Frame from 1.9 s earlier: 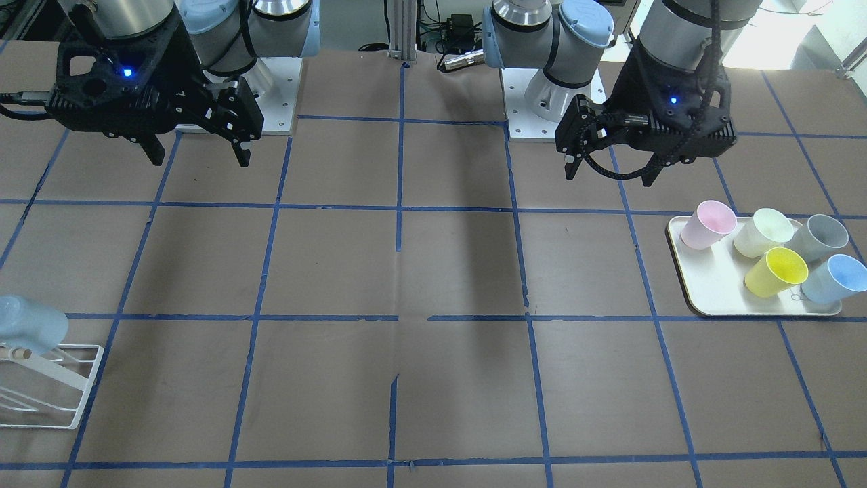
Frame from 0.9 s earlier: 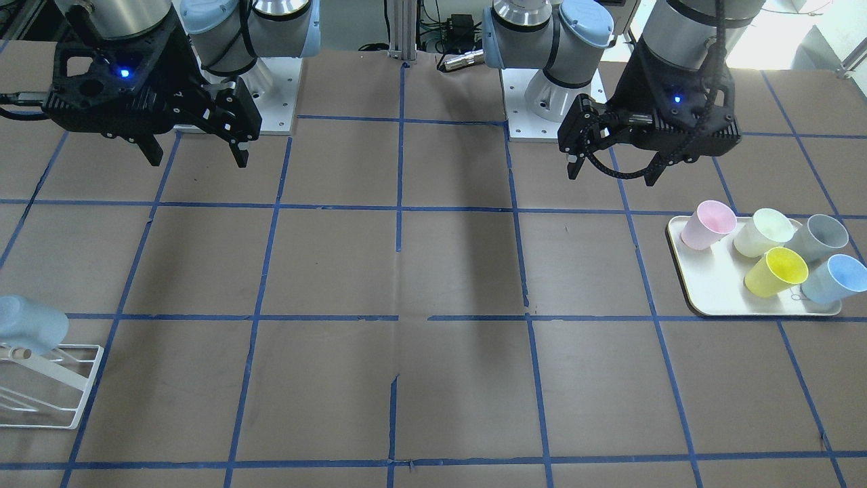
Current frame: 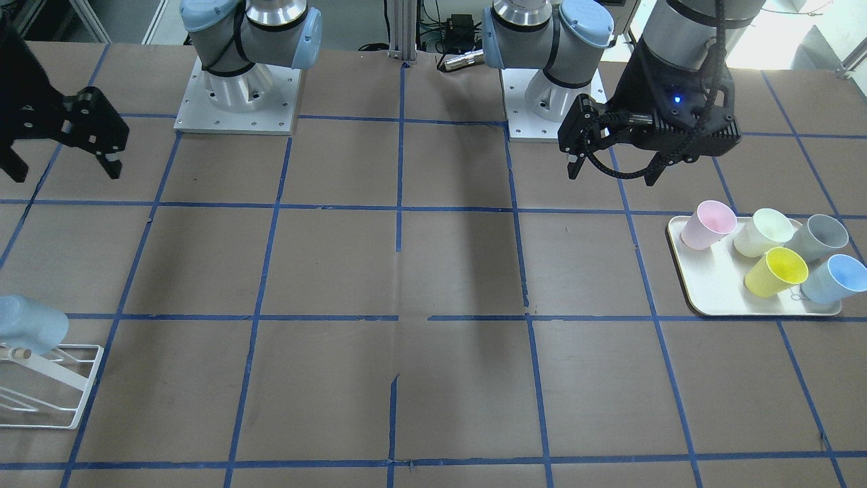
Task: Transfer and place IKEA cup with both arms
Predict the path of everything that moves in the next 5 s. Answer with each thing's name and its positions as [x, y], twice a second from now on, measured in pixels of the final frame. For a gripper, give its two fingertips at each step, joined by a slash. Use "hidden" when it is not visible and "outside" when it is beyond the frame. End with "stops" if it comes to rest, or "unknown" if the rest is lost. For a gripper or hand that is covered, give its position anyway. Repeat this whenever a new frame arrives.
light blue cup: [30, 325] [30, 325] [30, 325] [30, 325] [31, 326] [33, 327] [35, 328] [31, 327] [24, 316] [21, 261] [19, 207]
robot's right gripper: [115, 172]/[30, 175] outside outside outside [31, 308]/outside [51, 313]/outside [54, 312]/outside [46, 315]/[1, 321] [33, 309]/outside [10, 273]/outside [9, 196]/outside

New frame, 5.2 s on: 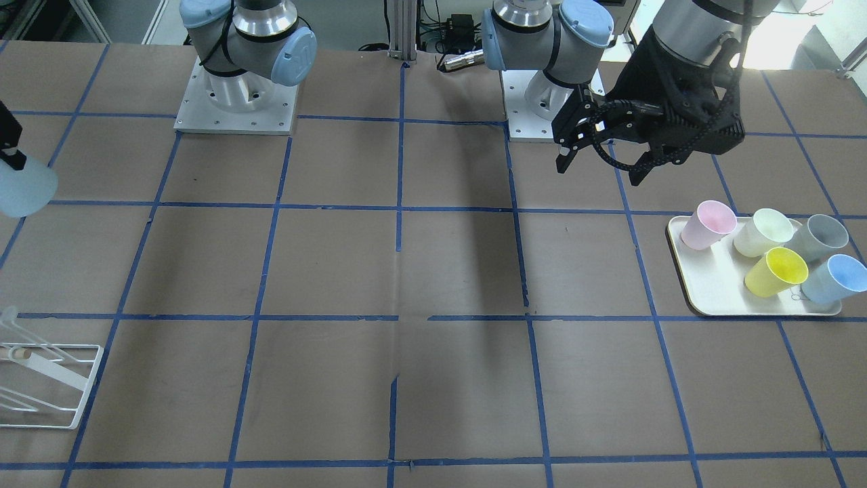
light blue cup: [18, 183] [88, 161] [145, 134] [200, 107] [247, 81] [282, 65] [309, 57] [311, 56] [312, 56] [313, 52] [312, 41]
robot's left gripper: [627, 181]/[561, 170] [616, 174]/[562, 153] [569, 181]/[537, 150] [506, 173]/[499, 129] [450, 160]/[456, 105] [387, 148]/[390, 94] [355, 129]/[358, 71] [345, 117]/[345, 59] [332, 102]/[332, 49] [326, 92]/[326, 59] [323, 71]/[323, 59]
robot's right gripper: [24, 166]/outside [91, 145]/[48, 153] [166, 120]/[140, 138] [204, 84]/[198, 110] [223, 57]/[231, 84] [263, 41]/[271, 71] [288, 34]/[293, 65] stops

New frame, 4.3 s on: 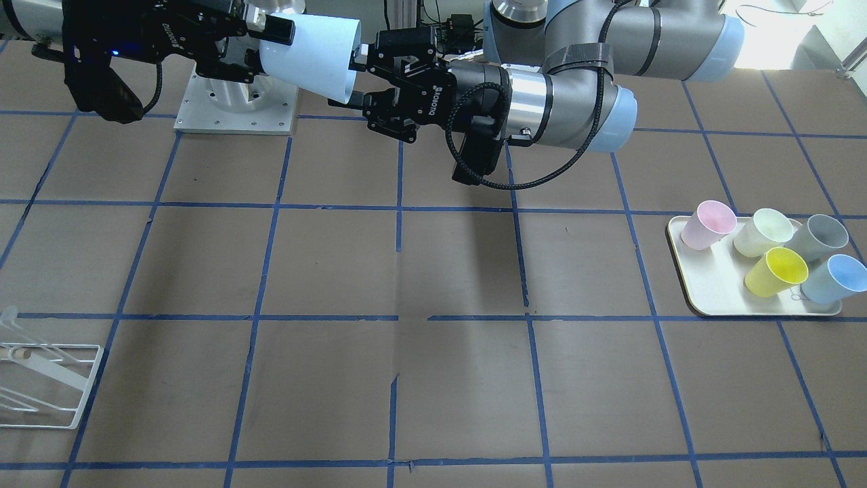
light blue cup: [313, 56] [312, 44] [312, 33] [324, 44] [343, 64] [399, 104] [522, 177] [602, 209] [678, 238] [734, 264] [735, 277]
robot's left gripper: [328, 96]/[328, 54] [323, 78]/[323, 59] [322, 62]/[322, 57] [323, 52]/[323, 49] [335, 67]/[334, 65] [406, 137]/[405, 135] [539, 191]/[537, 190] [664, 215]/[662, 214] [731, 248]/[729, 247] [760, 274]/[758, 273] [755, 289]/[753, 288]
robot's right gripper: [290, 33]/[295, 64] [290, 33]/[294, 64] [283, 24]/[289, 67] [274, 20]/[281, 67] [231, 52]/[232, 93] [202, 109]/[171, 126] [177, 141]/[126, 139] [204, 158]/[138, 150] [214, 169]/[143, 163] stops

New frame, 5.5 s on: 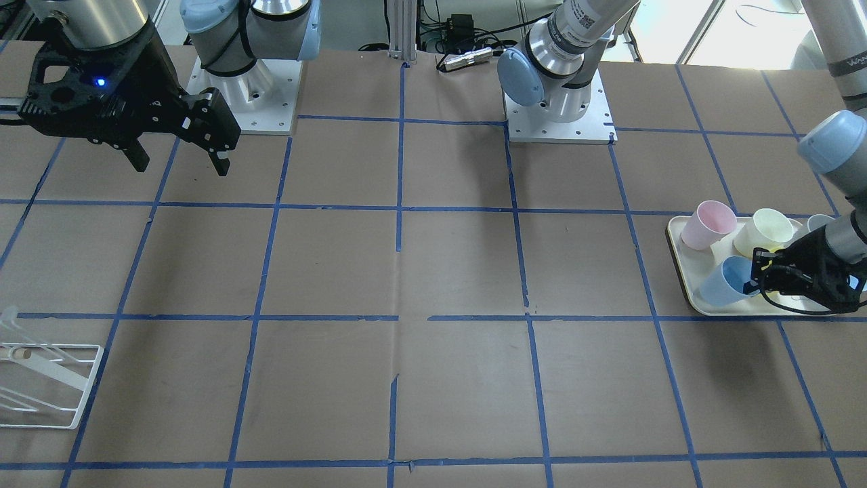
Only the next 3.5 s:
robot's left gripper: [747, 292]/[745, 290] [744, 293]/[735, 288] [752, 296]/[731, 285] [778, 293]/[749, 278] [784, 278]/[740, 256] [712, 252]/[652, 232] [654, 200]/[588, 191] [642, 183]/[575, 183]

